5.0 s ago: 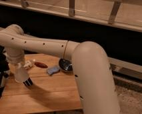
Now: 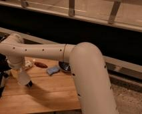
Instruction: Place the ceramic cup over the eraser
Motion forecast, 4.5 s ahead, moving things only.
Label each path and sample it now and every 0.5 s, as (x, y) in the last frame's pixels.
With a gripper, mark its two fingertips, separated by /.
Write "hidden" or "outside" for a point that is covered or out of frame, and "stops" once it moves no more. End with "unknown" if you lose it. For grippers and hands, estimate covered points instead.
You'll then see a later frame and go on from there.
robot's right gripper: (19, 74)/(20, 73) (19, 75)/(20, 73) (20, 75)/(21, 73) (20, 75)/(21, 74) (20, 75)/(21, 74) (20, 76)/(21, 74) (19, 76)/(20, 75) (19, 77)/(21, 74) (19, 79)/(26, 69) (18, 81)/(26, 68)

